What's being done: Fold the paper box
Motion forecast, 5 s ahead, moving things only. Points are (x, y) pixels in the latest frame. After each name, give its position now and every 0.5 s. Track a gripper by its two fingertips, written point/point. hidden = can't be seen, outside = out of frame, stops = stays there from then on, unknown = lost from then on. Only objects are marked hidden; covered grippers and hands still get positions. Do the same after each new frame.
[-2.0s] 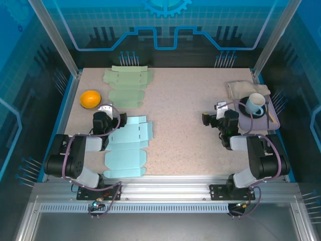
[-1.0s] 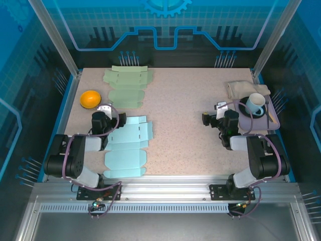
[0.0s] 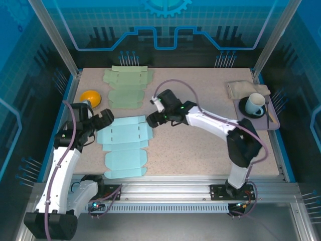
light blue paper box: (126, 144) (134, 133) (143, 123) (167, 106) (168, 110) (165, 103) (163, 107) (161, 113) (160, 117) (171, 115) (170, 120)
robot's left gripper: (92, 123)/(109, 115) (90, 127)/(107, 119) (92, 126)/(109, 118) (119, 104)/(133, 101) (138, 94)/(146, 98) (146, 98)/(146, 99) (145, 104)/(145, 105) (146, 107)/(147, 108) (145, 107)/(148, 111) (141, 85)/(149, 98) (158, 98)/(162, 112)
robot's right gripper: (150, 120)/(162, 113) (145, 130)/(151, 128) (155, 115)/(155, 115) (199, 94)/(199, 94) (198, 101)/(198, 101) (201, 89)/(207, 83) (175, 94)/(175, 86) (178, 99)/(177, 92) (180, 98)/(180, 98) (194, 96)/(194, 96) (192, 102)/(192, 102)

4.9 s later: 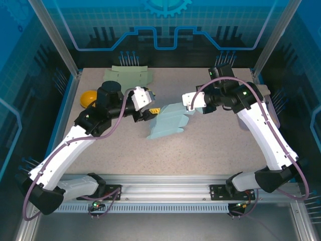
light blue paper box: (171, 118) (169, 124) (170, 127) (171, 128) (171, 130) (171, 130) (170, 129) (170, 130) (173, 132) (174, 133) (172, 141)
robot's left gripper: (155, 96)/(160, 109) (168, 105)/(170, 118) (170, 111)/(171, 118) (138, 107)/(145, 117) (157, 114)/(161, 124) (165, 117)/(166, 120) (143, 123)/(149, 130) (142, 124)/(149, 129) (152, 126)/(157, 132) (146, 124)/(154, 129) (130, 131)/(139, 133)
robot's right gripper: (193, 101)/(193, 101) (189, 105)/(189, 105) (188, 110)/(188, 110) (191, 108)/(191, 108) (190, 110)/(190, 110) (192, 109)/(192, 109) (195, 107)/(195, 107) (192, 109)/(192, 109) (192, 108)/(192, 108) (192, 109)/(192, 109) (179, 118)/(179, 118)

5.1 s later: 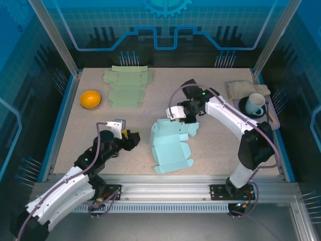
light blue paper box: (172, 143) (178, 147) (175, 137) (173, 129) (171, 129) (172, 130) (174, 130) (175, 130) (175, 131) stops
robot's left gripper: (130, 131)/(139, 133) (141, 132)/(147, 134) (145, 125)/(151, 127) (147, 125)/(153, 128) (144, 119)/(150, 122) (148, 122)/(153, 125) (151, 125)/(157, 129) (154, 125)/(159, 128) (156, 122)/(162, 125) (156, 117)/(163, 119) (155, 120)/(162, 123)
robot's right gripper: (179, 119)/(179, 119) (180, 119)/(180, 119) (179, 113)/(179, 113) (178, 110)/(178, 110) (176, 112)/(176, 112) (176, 110)/(176, 110) (178, 109)/(178, 109) (178, 111)/(178, 111) (179, 112)/(179, 112) (178, 114)/(178, 114) (177, 114)/(177, 114)

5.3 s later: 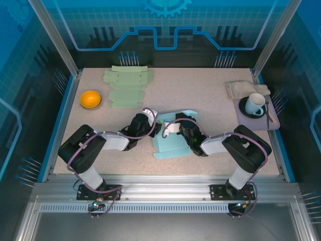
light blue paper box: (174, 134) (170, 132) (165, 131) (163, 130) (162, 131) (164, 131) (164, 130) (164, 128) stops
robot's left gripper: (153, 120)/(159, 123) (151, 117)/(155, 119) (151, 117)/(153, 118) (144, 117)/(145, 117) (150, 117)/(151, 117) (149, 119)/(153, 120) (149, 122)/(152, 123) (150, 119)/(150, 119) (146, 121)/(152, 122) (142, 119)/(148, 120) (149, 115)/(153, 116)
robot's right gripper: (177, 114)/(177, 114) (178, 112)/(178, 112) (177, 112)/(178, 111) (181, 113)/(186, 105) (172, 113)/(179, 107) (173, 116)/(179, 112) stops

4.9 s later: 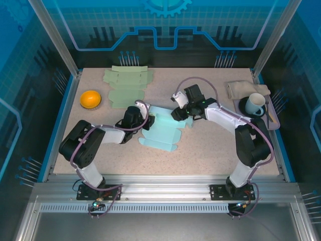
robot's right gripper: (174, 115)/(178, 111) (173, 116)/(177, 111) (173, 116)/(177, 111) (175, 112)/(181, 108) (176, 110)/(186, 110) (175, 116)/(184, 118) (172, 117)/(176, 119) (175, 117)/(180, 121) (182, 123)/(185, 123) (188, 124)/(191, 124) (180, 120)/(182, 121)

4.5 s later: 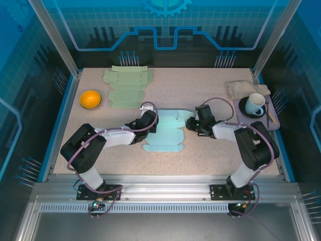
robot's right gripper: (188, 123)/(191, 124) (180, 120)/(182, 121) (171, 120)/(173, 121) (180, 117)/(185, 117) (198, 107)/(204, 98) (191, 117)/(192, 108) (186, 120)/(187, 111) (184, 119)/(185, 111) (181, 121)/(182, 113) (179, 123)/(180, 116) (176, 122)/(179, 116)

